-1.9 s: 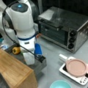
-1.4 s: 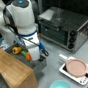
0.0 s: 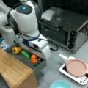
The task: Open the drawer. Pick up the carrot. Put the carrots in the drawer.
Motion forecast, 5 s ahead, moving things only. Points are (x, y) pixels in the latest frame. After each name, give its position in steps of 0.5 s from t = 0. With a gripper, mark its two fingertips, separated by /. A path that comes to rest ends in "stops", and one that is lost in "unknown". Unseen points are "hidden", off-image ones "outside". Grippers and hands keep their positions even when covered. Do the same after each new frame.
orange toy carrot: (35, 59) (33, 58) (32, 56) (32, 58) (31, 59) (35, 59) stops
gripper: (38, 58)/(34, 56) (38, 57)/(34, 55) (36, 55)/(32, 53) (34, 55)/(30, 53) (34, 55)/(30, 53) (36, 56)/(28, 51) (37, 56)/(28, 50) (36, 56)/(30, 49) (35, 55)/(34, 47) (34, 54)/(37, 46) (33, 52)/(40, 44)

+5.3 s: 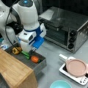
orange toy carrot: (35, 59) (35, 59) (35, 59) (35, 59) (35, 59) (35, 59) (35, 59) (35, 60) (34, 60) (33, 61) (32, 62)
gray drawer: (26, 58) (26, 58) (26, 58) (26, 58) (26, 58) (26, 58) (26, 58) (26, 58) (25, 59) (24, 60) (23, 60)
yellow bell pepper: (17, 50) (17, 50) (17, 50) (17, 50) (17, 50) (17, 50) (17, 51) (17, 51) (16, 51) (15, 52) (14, 52)
green cucumber: (26, 55) (26, 55) (26, 55) (26, 55) (26, 55) (26, 55) (26, 55) (25, 55) (25, 56) (24, 56) (23, 57)
gripper: (33, 51)/(40, 44) (33, 52)/(42, 45) (32, 51)/(41, 44) (33, 47)/(41, 40) (33, 45)/(41, 39) (33, 48)/(41, 41) (34, 49)/(41, 43) (33, 51)/(41, 44) (31, 52)/(40, 45) (30, 52)/(39, 46) (29, 53)/(37, 47)

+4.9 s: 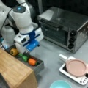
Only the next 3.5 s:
orange toy carrot: (33, 62) (32, 62) (29, 64) (27, 65) (27, 65) stops
gray drawer: (24, 60) (23, 61) (20, 63) (19, 64) stops
yellow bell pepper: (14, 52) (13, 53) (10, 54) (9, 55) stops
green cucumber: (23, 57) (22, 58) (19, 59) (18, 59) stops
gripper: (29, 53)/(38, 46) (28, 54)/(36, 47) (25, 55)/(34, 48) (23, 56)/(32, 49) (23, 56)/(32, 49) (27, 52)/(35, 45) (28, 50)/(36, 43) (32, 44)/(40, 37)

